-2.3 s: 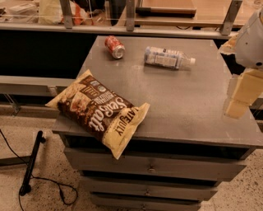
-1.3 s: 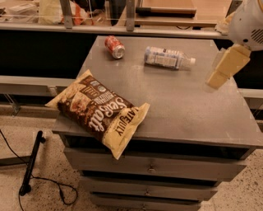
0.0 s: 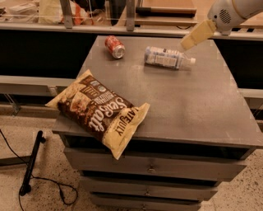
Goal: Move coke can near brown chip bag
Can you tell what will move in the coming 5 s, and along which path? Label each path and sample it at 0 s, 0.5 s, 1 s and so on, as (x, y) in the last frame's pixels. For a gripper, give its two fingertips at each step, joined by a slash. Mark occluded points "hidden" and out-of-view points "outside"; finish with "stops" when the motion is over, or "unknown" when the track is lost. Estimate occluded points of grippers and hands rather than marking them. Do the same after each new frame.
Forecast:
robot gripper with yellow fingers: (180, 50)/(180, 45) (166, 43)/(166, 38) (148, 41)/(147, 37) (149, 40)/(148, 36) (144, 41)/(143, 37) (138, 48)/(137, 44) (133, 52)/(133, 49) (132, 54)/(132, 51) (128, 55)/(128, 51) (123, 55)/(123, 51) (119, 56)/(119, 52)

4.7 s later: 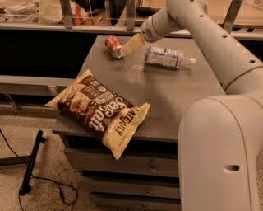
red coke can: (115, 47) (115, 47) (115, 47) (115, 47) (115, 47) (115, 47) (115, 45) (116, 44) (118, 42) (120, 44) (121, 52)
robot gripper with yellow fingers: (122, 55)/(121, 51) (118, 56)/(118, 52) (116, 58)/(116, 52) (112, 59)/(116, 50) (110, 60)/(117, 48) (111, 59)/(120, 46) (113, 57)/(120, 44) (114, 54)/(122, 43) (115, 51)/(123, 42) (115, 52)/(125, 44) (114, 60)/(127, 53)

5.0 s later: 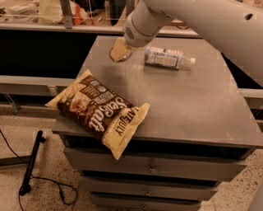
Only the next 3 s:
red coke can: (121, 52) (125, 65) (127, 72) (127, 71) (121, 79) (118, 84) (125, 79)
robot gripper with yellow fingers: (114, 60)/(127, 53) (118, 72)/(132, 64) (123, 79)/(136, 70) (128, 77)/(140, 71) (128, 71)/(143, 68) (130, 59)/(148, 60) (136, 42)/(157, 44)

